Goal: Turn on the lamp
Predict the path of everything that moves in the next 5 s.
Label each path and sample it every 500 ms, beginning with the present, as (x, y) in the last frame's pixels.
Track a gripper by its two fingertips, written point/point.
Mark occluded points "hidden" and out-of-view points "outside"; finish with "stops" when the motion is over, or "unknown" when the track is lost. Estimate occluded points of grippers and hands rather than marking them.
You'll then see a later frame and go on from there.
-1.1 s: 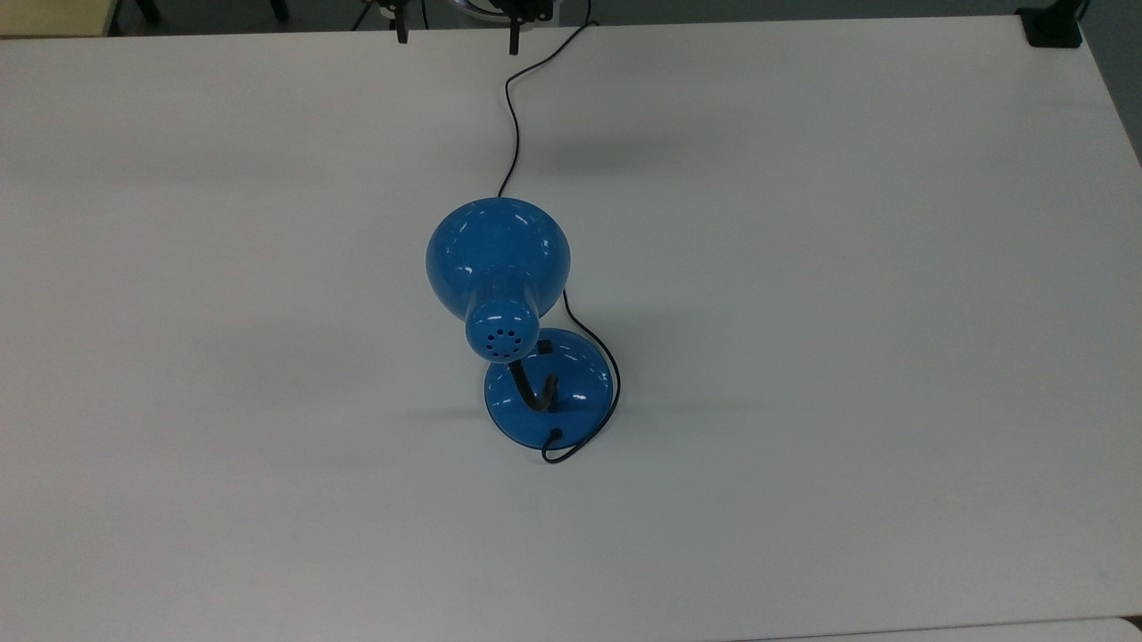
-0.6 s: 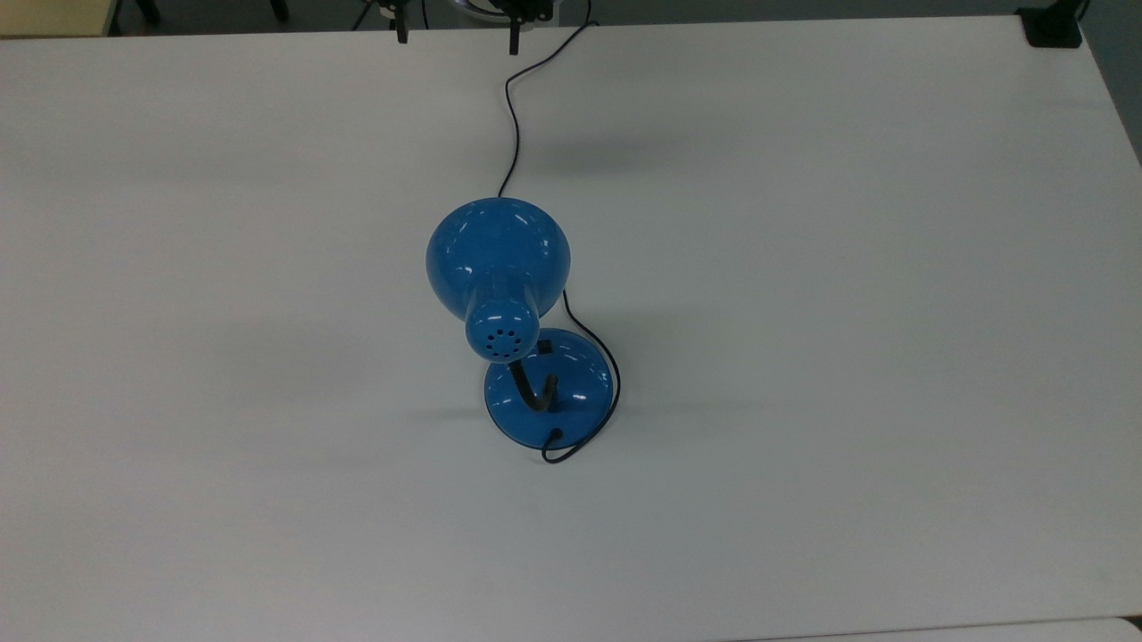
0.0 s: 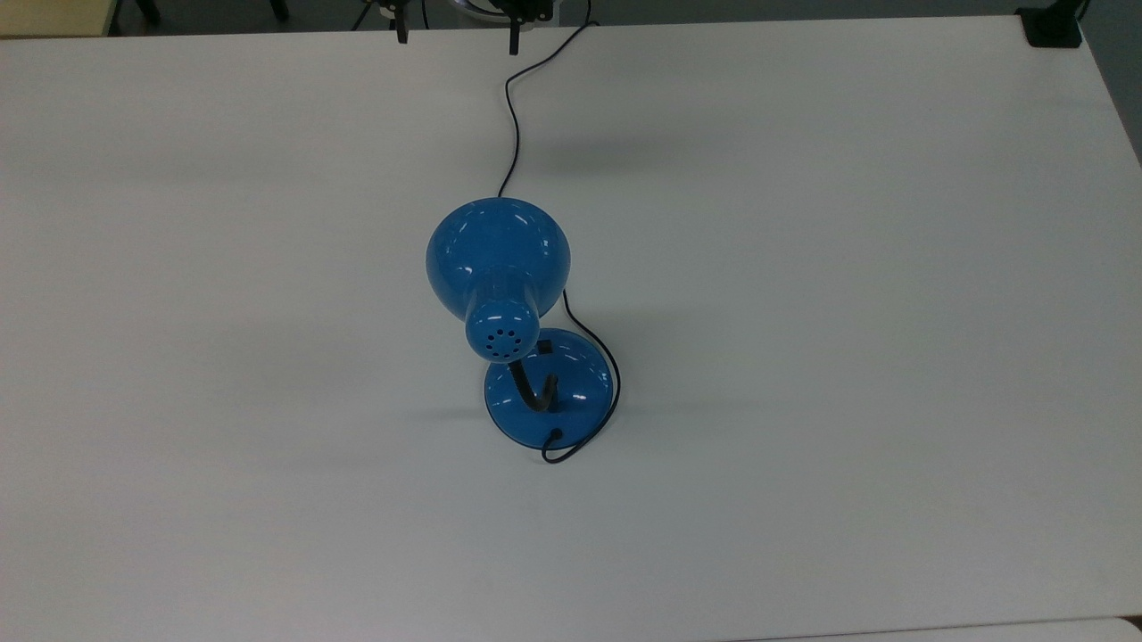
black robot gripper: (403, 41)/(514, 52) (420, 47)/(498, 55) (454, 62)/(473, 64) (486, 95)/(493, 95) (525, 200)/(532, 200) (545, 290)/(552, 290) (552, 333)/(559, 333) (553, 347)/(560, 347) stops

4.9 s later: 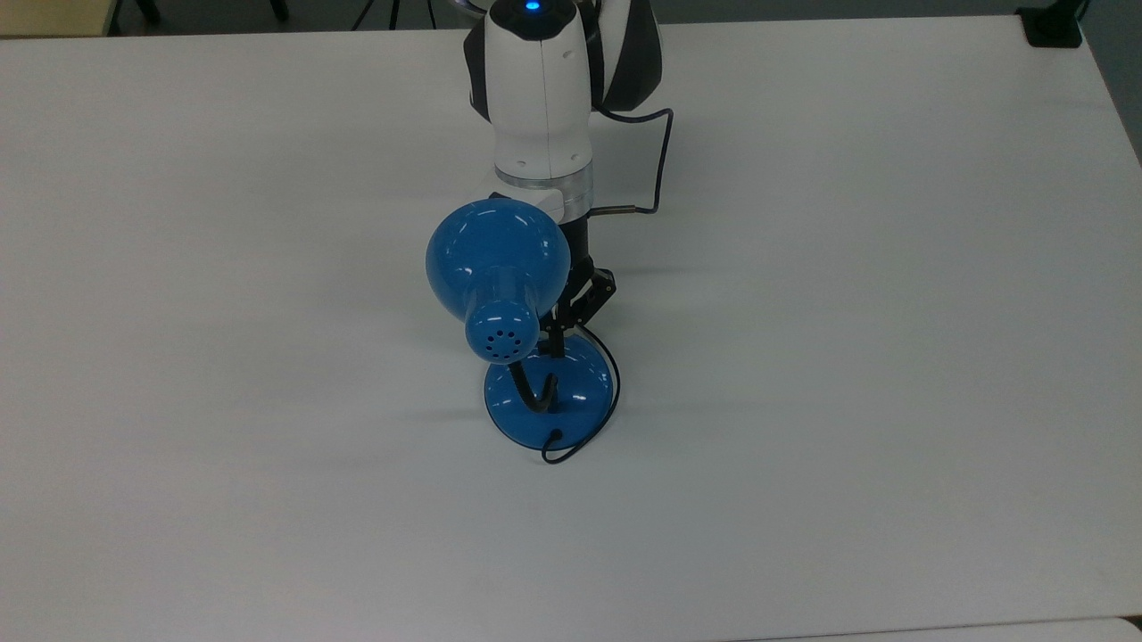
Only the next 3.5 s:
black robot gripper: (553, 355)/(560, 355) (550, 355)/(557, 355) (548, 353)/(555, 353) (548, 353)/(555, 353) (550, 357)/(557, 357) (545, 344)/(552, 344) (526, 258)/(536, 258) (505, 153)/(521, 153)

